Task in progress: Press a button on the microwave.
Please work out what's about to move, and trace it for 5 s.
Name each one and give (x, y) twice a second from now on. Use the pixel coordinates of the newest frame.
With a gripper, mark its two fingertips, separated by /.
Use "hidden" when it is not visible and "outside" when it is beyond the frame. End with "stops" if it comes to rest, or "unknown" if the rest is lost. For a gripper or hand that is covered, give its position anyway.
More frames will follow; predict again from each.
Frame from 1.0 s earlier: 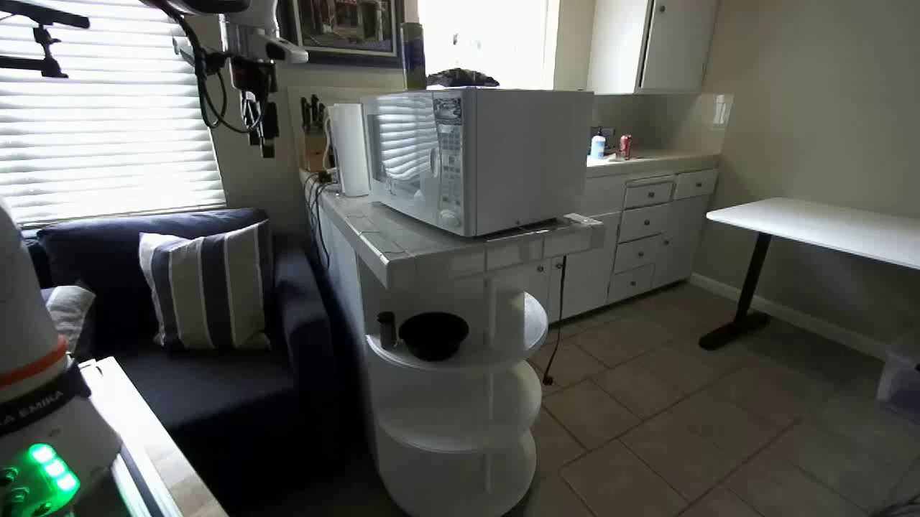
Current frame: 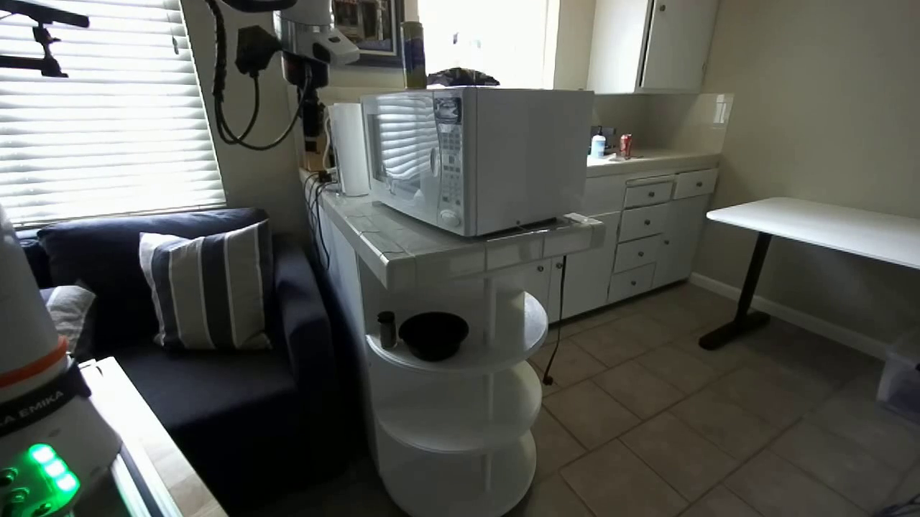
gripper: (312, 152)/(307, 130) (364, 140)/(363, 123) (385, 153)/(385, 153) (387, 155)/(387, 155) (396, 157)/(396, 156) (412, 171)/(412, 171) (419, 180)/(419, 180) (425, 178)/(425, 178) (432, 175)/(432, 175) stops

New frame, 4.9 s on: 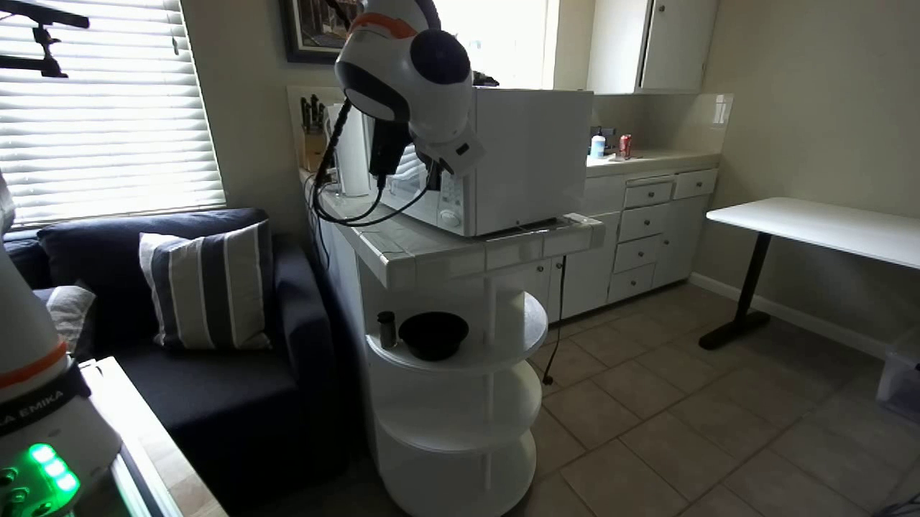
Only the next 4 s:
gripper: (433, 179)/(433, 179) (439, 179)/(439, 179) (440, 180)/(440, 179) (440, 179)/(440, 179) (441, 179)/(441, 179) (417, 187)/(417, 187) (406, 186)/(406, 186) (388, 172)/(385, 167) (366, 128)/(346, 118)

